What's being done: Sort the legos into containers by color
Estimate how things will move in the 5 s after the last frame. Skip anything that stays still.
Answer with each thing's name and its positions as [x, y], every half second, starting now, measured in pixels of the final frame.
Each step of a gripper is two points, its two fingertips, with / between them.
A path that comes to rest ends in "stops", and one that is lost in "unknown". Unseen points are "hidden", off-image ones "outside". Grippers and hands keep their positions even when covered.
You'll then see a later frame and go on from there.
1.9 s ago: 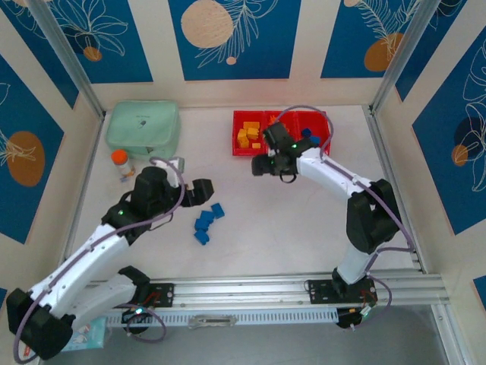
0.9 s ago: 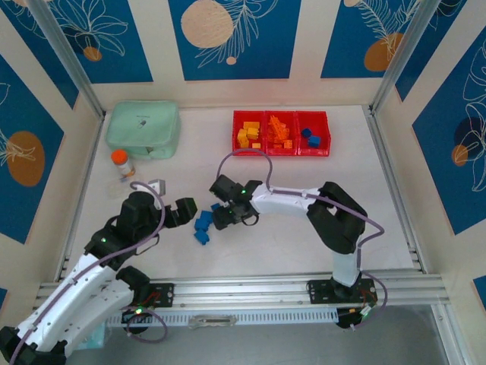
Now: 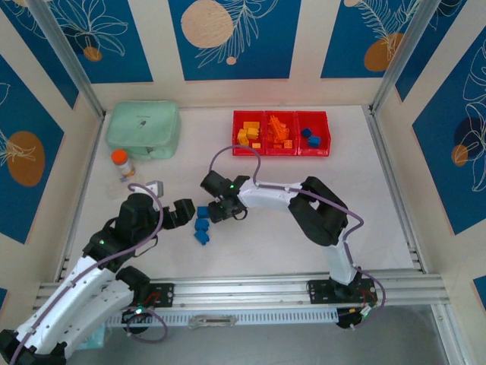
robot's left gripper: [168, 209]/[191, 203] [168, 209]/[191, 203] [173, 208]/[197, 202] [196, 196]/[219, 192] [220, 182]/[241, 179] [227, 174]/[249, 172] [223, 172]/[244, 171] [196, 188]/[218, 187] [171, 205]/[195, 202] [163, 212]/[188, 208] [162, 213]/[187, 209]
robot's right gripper: [218, 215]/[229, 210] [221, 213]/[228, 209] [237, 207]/[244, 204] [283, 173]/[291, 174] [308, 132]/[315, 134] [308, 124]/[321, 127] [296, 133]/[313, 136] [261, 163]/[280, 162] [218, 197]/[238, 191] [194, 206]/[215, 201] [204, 209]/[220, 205]

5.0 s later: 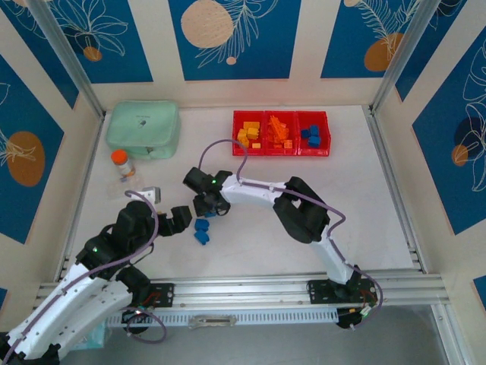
blue lego brick: [210, 212] [212, 212] [246, 185] [280, 157] [314, 129] [308, 128] hidden [304, 126] stops
robot's left gripper: [162, 213]/[187, 209] [163, 213]/[188, 209] [177, 208]/[201, 204] [210, 190]/[233, 189] [231, 174]/[255, 174] [234, 171]/[257, 172] [225, 170]/[249, 171] [192, 191]/[216, 192] [168, 210]/[193, 207] [161, 214]/[186, 210] [161, 216]/[186, 212]
robot's right gripper: [204, 209]/[220, 205] [208, 209]/[218, 206] [229, 182]/[240, 180] [289, 151]/[299, 153] [311, 127]/[321, 130] [309, 118]/[324, 122] [288, 132]/[309, 135] [254, 168]/[277, 167] [215, 206]/[239, 203] [195, 217]/[219, 215] [203, 221]/[222, 218]

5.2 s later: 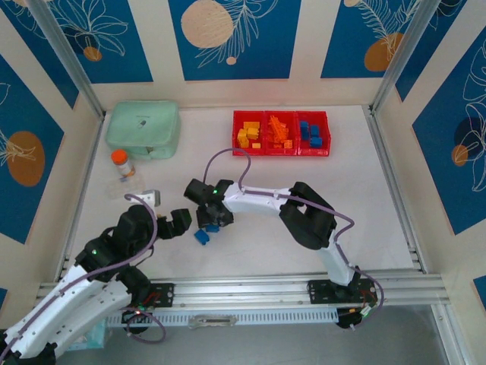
blue lego brick: [213, 227] [214, 227] [235, 206] [288, 163] [300, 145] [310, 132] hidden hidden [311, 132] stops
robot's left gripper: [161, 216]/[187, 212] [163, 216]/[188, 212] [171, 214]/[196, 210] [201, 197]/[224, 194] [220, 180]/[243, 179] [219, 175]/[242, 173] [201, 181]/[225, 180] [169, 206]/[193, 202] [153, 220]/[178, 213] [153, 221]/[179, 213] [179, 205]/[203, 199]
robot's right gripper: [207, 222]/[224, 219] [210, 222]/[221, 220] [230, 201]/[241, 199] [285, 157]/[295, 159] [310, 121]/[319, 125] [308, 120]/[325, 125] [270, 137]/[292, 139] [221, 205]/[241, 196] [201, 240]/[215, 229] [203, 235]/[209, 231] [252, 167]/[260, 167]

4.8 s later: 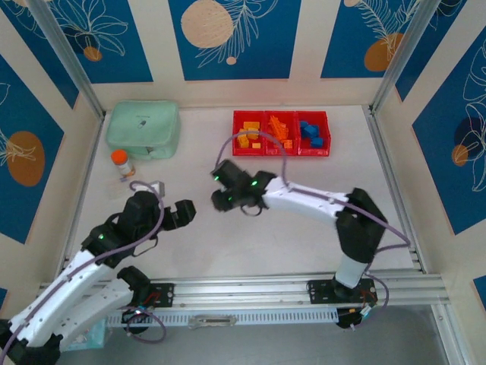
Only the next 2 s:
robot's left gripper: [166, 213]/[191, 206] [197, 190]/[221, 186] [199, 181]/[222, 176] [133, 176]/[161, 169] [140, 182]/[166, 182]
robot's right gripper: [219, 201]/[226, 198] [301, 139]/[309, 140] [302, 128]/[322, 133] [319, 157]/[346, 162] [311, 174]/[336, 175]

